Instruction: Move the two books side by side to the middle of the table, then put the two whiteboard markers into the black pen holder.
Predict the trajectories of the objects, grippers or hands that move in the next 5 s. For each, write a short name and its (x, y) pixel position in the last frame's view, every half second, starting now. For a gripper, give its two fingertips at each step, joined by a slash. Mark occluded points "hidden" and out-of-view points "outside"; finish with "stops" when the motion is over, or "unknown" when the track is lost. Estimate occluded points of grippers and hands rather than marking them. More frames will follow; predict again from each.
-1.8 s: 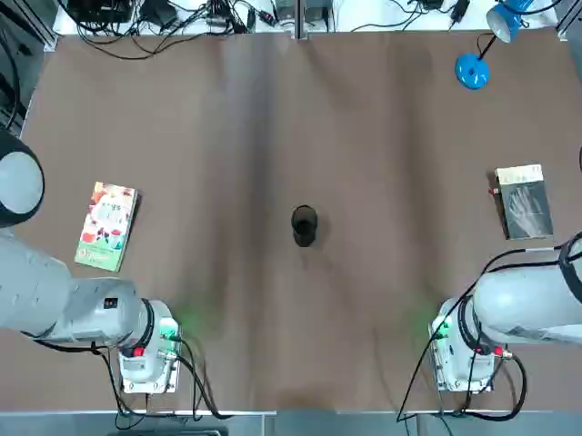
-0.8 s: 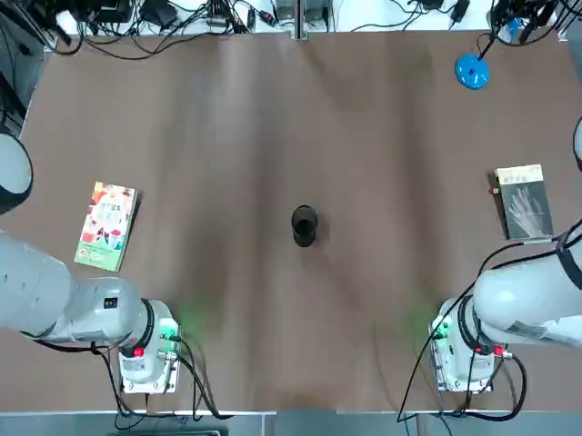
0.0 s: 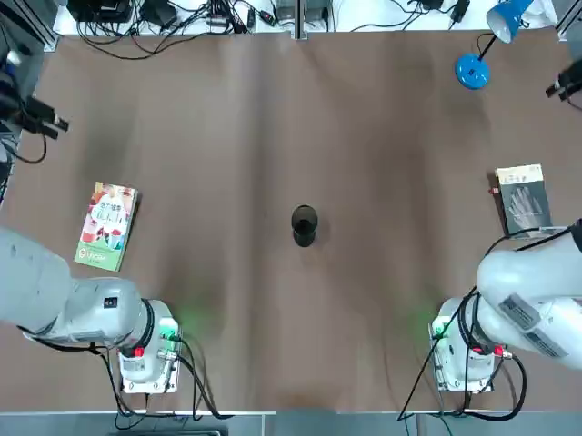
colorful green and red book: (106, 227) (106, 227) (106, 227) (106, 227) (106, 227) (106, 226) (111, 225) (122, 208) (143, 166) (171, 129) (228, 111)
dark book with hand picture: (525, 202) (525, 202) (525, 202) (525, 202) (524, 202) (523, 203) (523, 197) (528, 183) (543, 156) (552, 125) (515, 79)
left gripper: (68, 125)/(57, 136) (76, 152)/(67, 160) (83, 179)/(78, 184) (92, 194)/(88, 198) (101, 192)/(97, 195) (105, 190)/(102, 193) (109, 187)/(106, 191) (119, 168)/(116, 172) (137, 124)/(135, 128) (165, 85)/(162, 90) (222, 67)/(219, 73)
right gripper: (547, 93)/(561, 99) (542, 121)/(553, 126) (537, 149)/(545, 153) (533, 168)/(538, 171) (528, 174)/(532, 177) (523, 181)/(527, 183) (525, 173)/(529, 176) (531, 157)/(535, 160) (543, 127)/(547, 130) (551, 92)/(555, 96) (517, 43)/(521, 46)

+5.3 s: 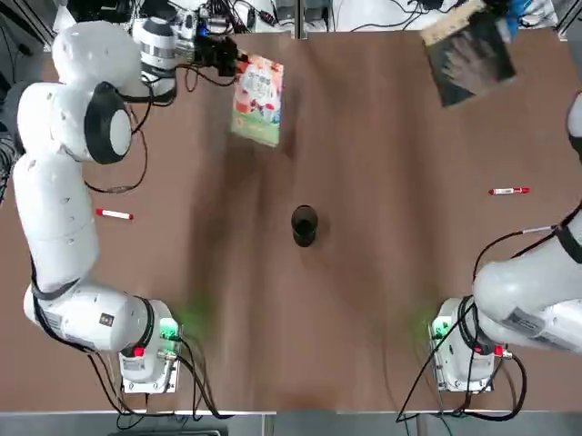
colorful green and red book: (258, 100) (276, 119) stops
dark book with hand picture: (468, 54) (383, 59) (338, 70) (321, 93) (315, 111) (312, 119) (313, 121) stops
red and white marker: (115, 214) (115, 214) (115, 214) (115, 214) (115, 214) (115, 214) (115, 214) (115, 214) (115, 214) (115, 214) (115, 198)
left gripper: (249, 59)/(246, 65) (264, 51)/(257, 75) (252, 44)/(245, 69) (217, 47)/(205, 69) (174, 51)/(156, 73) (147, 76)/(127, 99) (129, 116)/(111, 142) (115, 152)/(99, 180) (114, 170)/(100, 197) (113, 188)/(101, 214) (114, 182)/(105, 203)
right gripper: (472, 14)/(476, 17) (389, 26)/(393, 30) (348, 44)/(350, 47) (331, 70)/(334, 74) (324, 90)/(327, 93) (335, 89)/(342, 93) (358, 76)/(371, 81) (384, 69)/(401, 74) (424, 83)/(436, 88) (464, 96)/(471, 101) (497, 109)/(501, 120)

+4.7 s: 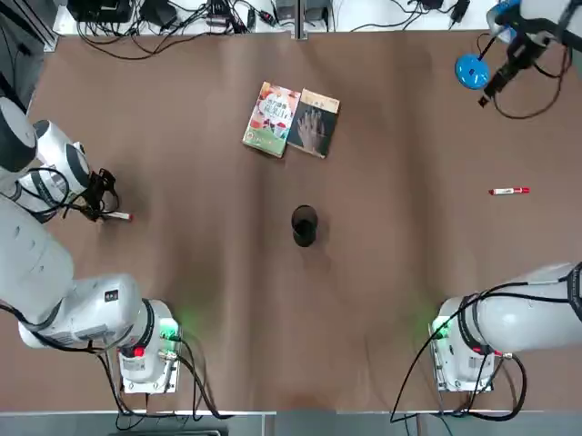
red and white marker: (115, 214) (116, 187) (118, 159) (145, 137) (191, 119) (233, 127) (265, 169) (280, 206) (290, 206) stops
red and white marker: (509, 191) (509, 191) (509, 191) (509, 191) (509, 191) (509, 191) (510, 194) (506, 188) (516, 161) (537, 112) (534, 75)
left gripper: (113, 195)/(102, 221) (115, 173)/(108, 191) (117, 151)/(113, 162) (144, 131)/(141, 138) (188, 113)/(183, 117) (226, 116)/(220, 120) (260, 152)/(254, 156) (278, 190)/(272, 193) (288, 191)/(281, 193) (291, 188)/(284, 191) (293, 193)/(287, 196)
right gripper: (480, 102)/(485, 106) (508, 115)/(511, 129) (535, 127)/(538, 152) (539, 150)/(543, 177) (527, 178)/(535, 203) (520, 185)/(528, 210) (518, 188)/(521, 202) (511, 183)/(512, 193) (520, 157)/(522, 166) (544, 108)/(546, 118) (544, 70)/(547, 80)

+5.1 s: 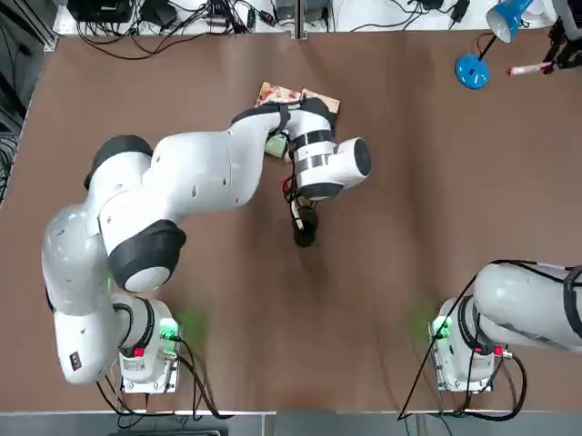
red and white marker: (294, 208) (294, 210) (300, 216) (303, 220) stops
red and white marker: (532, 68) (493, 53) (475, 46) (463, 49) hidden hidden hidden (397, 118) hidden hidden hidden
left gripper: (294, 194)/(287, 197) (295, 198)/(287, 200) (301, 199)/(288, 202) (304, 191)/(285, 193) (273, 148)/(253, 151) (224, 85)/(203, 90) (175, 22)/(153, 29) outside (55, 27)/(36, 29) (91, 27)/(70, 29) (127, 27)/(104, 30)
right gripper: (543, 63)/(546, 73) (507, 46)/(511, 56) (490, 39)/(493, 49) (479, 42)/(483, 51) (454, 58)/(457, 67) (420, 80)/(423, 89) (387, 102)/(389, 112) (400, 114)/(402, 124) (414, 69)/(416, 79) (422, 55)/(425, 65) (414, 47)/(416, 56)

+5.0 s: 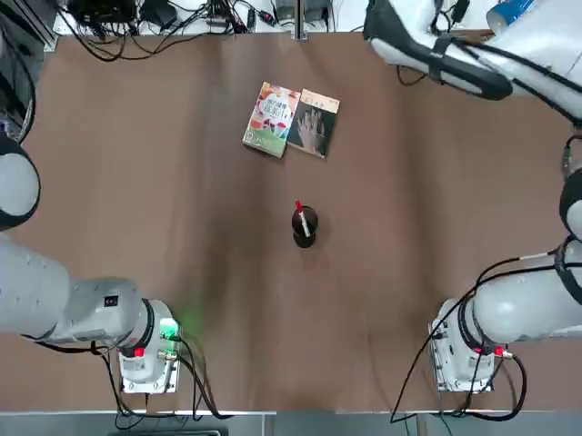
red and white marker: hidden hidden (352, 106) (337, 140) (325, 170) (323, 184) (320, 196) (316, 206) (314, 216) (311, 220) (308, 222)
left gripper: (127, 27)/(104, 30) (140, 34)/(112, 37) (147, 38)/(116, 42) (146, 38)/(114, 42) (145, 38)/(113, 42) (144, 37)/(111, 40) (137, 31)/(105, 35) (125, 24)/(96, 28) stops
right gripper: (414, 47)/(416, 56) (385, 71)/(388, 80) (361, 97)/(365, 106) (345, 130)/(350, 138) (332, 158)/(337, 166) (328, 172)/(333, 180) (324, 183)/(329, 191) (319, 194)/(325, 201) (316, 202)/(322, 210) (315, 201)/(323, 216) (316, 194)/(327, 221)

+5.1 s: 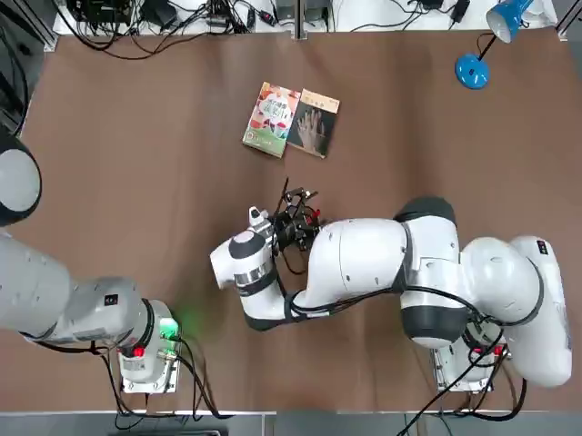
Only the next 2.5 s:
right gripper: (316, 193)/(327, 223) (356, 122)/(367, 148) (396, 51)/(407, 74) (420, 9)/(431, 29) outside outside

